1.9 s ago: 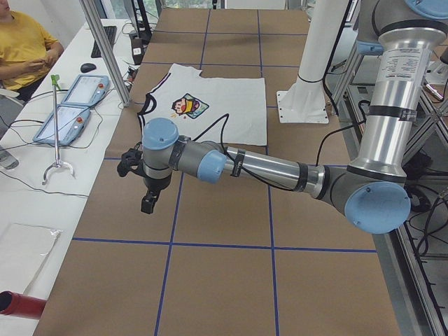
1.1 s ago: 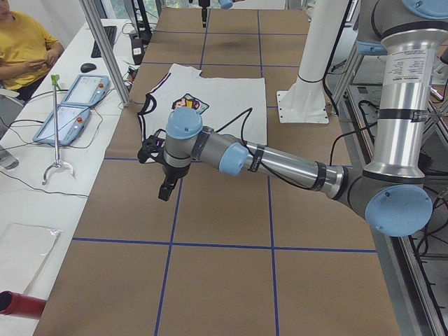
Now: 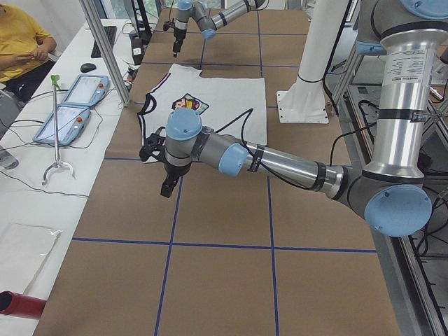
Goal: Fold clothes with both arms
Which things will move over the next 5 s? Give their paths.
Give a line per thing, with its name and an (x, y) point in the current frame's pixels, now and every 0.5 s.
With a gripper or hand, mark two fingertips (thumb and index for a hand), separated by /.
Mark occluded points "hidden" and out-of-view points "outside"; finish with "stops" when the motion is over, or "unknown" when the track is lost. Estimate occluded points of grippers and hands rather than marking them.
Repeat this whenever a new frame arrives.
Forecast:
robot's left gripper: (168, 194)/(180, 172) (168, 193)/(180, 172) (168, 192)/(180, 171) (169, 192)/(180, 170) (169, 191)/(180, 170) (170, 188)/(181, 167) (171, 187)/(183, 166) (173, 187)/(184, 166) (174, 187)/(185, 166) (176, 168)/(182, 148) (168, 155)/(170, 138)
robot's right gripper: (176, 58)/(179, 54) (169, 65)/(174, 61) (170, 67)/(174, 63) (172, 67)/(174, 65) (172, 66)/(172, 65) (175, 68)/(175, 68) (168, 78)/(168, 78) (162, 81)/(162, 81) (161, 85)/(164, 83) (165, 77)/(173, 73) (182, 59)/(190, 56)

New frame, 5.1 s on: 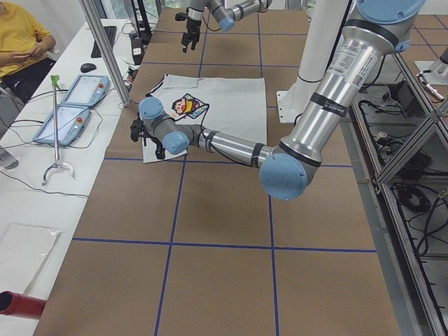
robot's left gripper: (164, 157)/(166, 141) (149, 162)/(149, 148) (149, 162)/(150, 151) (150, 164)/(151, 154) (147, 159)/(147, 157) (144, 141)/(144, 141) (148, 126)/(148, 126) (151, 124)/(151, 122) (152, 121)/(153, 107) (170, 113)/(171, 98) (188, 113)/(189, 96)
robot's right gripper: (185, 54)/(193, 52) (192, 47)/(199, 45) (193, 47)/(200, 45) (193, 47)/(200, 45) (193, 46)/(200, 44) (193, 46)/(200, 44) (193, 46)/(200, 45) (193, 47)/(200, 45) (193, 46)/(200, 45) (198, 51)/(206, 50) (222, 64)/(230, 61)

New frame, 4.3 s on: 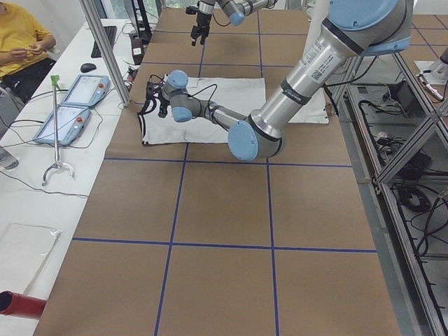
hand on the left: (22, 50)/(28, 53) outside outside outside (5, 12)/(1, 10) (5, 14)/(1, 13) (7, 19)/(3, 18) (13, 32)/(14, 33) (20, 45)/(25, 49) stops
robot's left gripper: (161, 115)/(162, 101) (182, 112)/(184, 95) (191, 114)/(192, 96) (194, 111)/(195, 93) (200, 110)/(202, 92) (200, 109)/(202, 91) (200, 108)/(202, 90) (200, 108)/(202, 89) (212, 109)/(210, 91) (245, 125)/(239, 109) (260, 136)/(252, 123)
robot's right gripper: (194, 48)/(202, 46) (212, 60)/(220, 57) (234, 66)/(243, 63) (244, 72)/(254, 69) (250, 78)/(259, 74) (256, 82)/(265, 77) (259, 83)/(266, 79) (262, 82)/(263, 81) (264, 79)/(265, 79) stops

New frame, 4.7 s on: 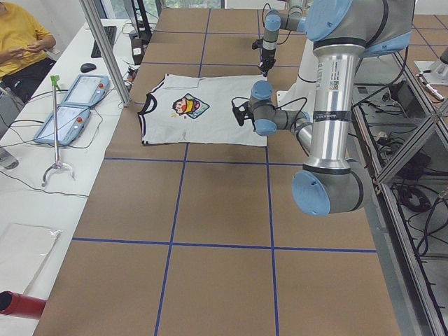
robot's left gripper: (254, 131)/(247, 116) (263, 139)/(255, 127) (264, 143)/(257, 133) (264, 146)/(258, 136) (265, 147)/(259, 138) (265, 148)/(259, 138) (266, 146)/(262, 141) (265, 138)/(265, 138) (268, 130)/(267, 130) (272, 120)/(272, 119) (263, 114)/(262, 113)
robot's right gripper: (265, 78)/(265, 78) (265, 78)/(265, 78) (265, 78)/(265, 78) (265, 78)/(265, 78) (265, 78)/(265, 78) (265, 78)/(265, 78) (265, 78)/(265, 78) (264, 78)/(265, 78) (269, 76)/(269, 75) (273, 73)/(274, 73) (260, 69)/(260, 69)

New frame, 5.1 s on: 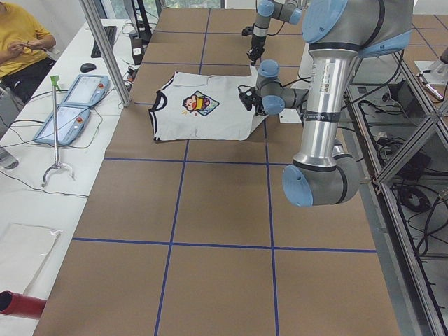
white printed T-shirt: (207, 106) (200, 106) (194, 106) (188, 106) stops
hand on the right: (27, 43)/(20, 45) (27, 43)/(22, 46) (28, 44)/(23, 46) (29, 44)/(24, 47) (29, 43)/(24, 46) (30, 44)/(25, 47) (30, 44)/(26, 48) (30, 45)/(26, 49) (31, 45)/(27, 49) stops
robot's left gripper: (257, 114)/(256, 114) (223, 115)/(223, 115) (191, 122)/(191, 122) (173, 126)/(173, 126) (162, 130)/(162, 130) (160, 134)/(160, 133) (154, 132)/(153, 128) (156, 130)/(155, 125) stops
robot's right gripper: (253, 67)/(253, 67) (222, 64)/(222, 64) (196, 61)/(196, 61) (181, 65)/(181, 65) (176, 69)/(176, 69) (175, 70)/(175, 70) (171, 67)/(178, 64) (191, 69)/(202, 66) (206, 76)/(216, 73) (210, 79)/(219, 77) (214, 79)/(217, 78)

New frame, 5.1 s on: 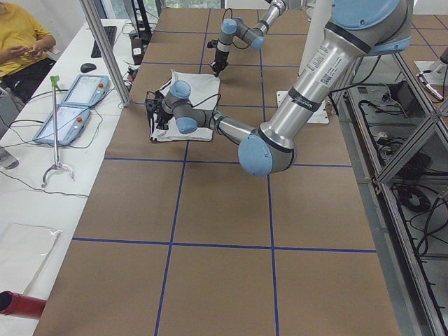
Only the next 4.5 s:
white printed T-shirt: (185, 106) (205, 102) (225, 97) (237, 95) (243, 95) (244, 95) (244, 95) (242, 96) (236, 98) (231, 100)
hand on the right: (33, 45)/(29, 52) (32, 46)/(29, 53) (32, 47)/(29, 53) (31, 48)/(28, 54) (30, 48)/(27, 55) (29, 46)/(25, 52) (29, 44)/(24, 48) (28, 42)/(22, 45) stops
robot's left gripper: (158, 128)/(157, 123) (166, 120)/(165, 115) (185, 107)/(184, 101) (201, 104)/(199, 98) (218, 116)/(215, 108) (234, 124)/(230, 116) (236, 130)/(232, 122) (233, 131)/(231, 126) (224, 128)/(224, 128) (198, 126)/(198, 125)
robot's right gripper: (216, 78)/(217, 78) (231, 71)/(231, 71) (262, 68)/(263, 68) (289, 70)/(289, 70) (264, 68)/(272, 63) (236, 64)/(246, 62) stops

